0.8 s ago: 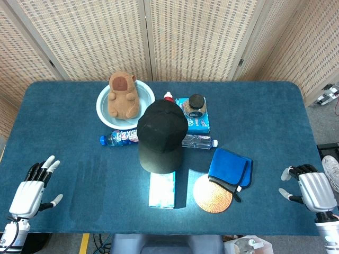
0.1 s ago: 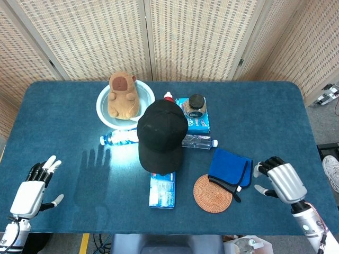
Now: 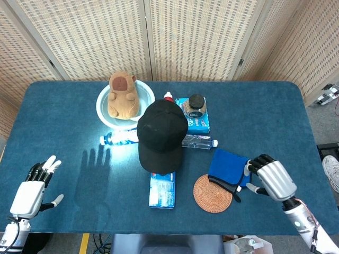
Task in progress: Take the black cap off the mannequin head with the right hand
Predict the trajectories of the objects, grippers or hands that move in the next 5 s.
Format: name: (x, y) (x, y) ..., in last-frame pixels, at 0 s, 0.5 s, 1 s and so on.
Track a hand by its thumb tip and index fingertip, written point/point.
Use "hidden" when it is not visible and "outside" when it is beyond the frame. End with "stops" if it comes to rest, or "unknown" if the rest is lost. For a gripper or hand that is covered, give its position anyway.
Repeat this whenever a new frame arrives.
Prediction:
black baseball cap: (162, 136) (162, 136) (162, 136) (162, 136) (162, 136) (163, 135) (162, 131) (161, 127) (160, 123) (159, 115) (157, 105)
right robot hand: (247, 185)/(246, 175) (210, 180)/(197, 166) (184, 176)/(174, 166) (171, 173)/(162, 166) (164, 169)/(154, 160) (163, 166)/(158, 163) (164, 158)/(158, 155) (164, 149)/(159, 146) (166, 139)/(160, 136) (169, 124)/(164, 120) (173, 108)/(168, 103)

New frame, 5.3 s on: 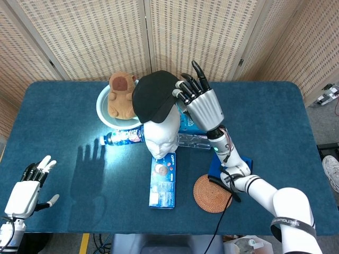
black baseball cap: (157, 96) (170, 82) (200, 83) (223, 94) (241, 103) (242, 112) (232, 118) (231, 126) (235, 133) (240, 139) (240, 139)
left robot hand: (58, 195)/(56, 161) (58, 195)/(55, 161) (60, 195)/(58, 162) (61, 196)/(59, 162) stops
right robot hand: (177, 98)/(173, 94) (193, 87)/(190, 83) (220, 89)/(216, 84) (243, 100)/(239, 95) (261, 107)/(258, 102) (260, 113)/(257, 108) (248, 123)/(246, 117) (248, 143)/(244, 130) (256, 158)/(249, 133) (268, 169)/(258, 137) (274, 175)/(266, 141)

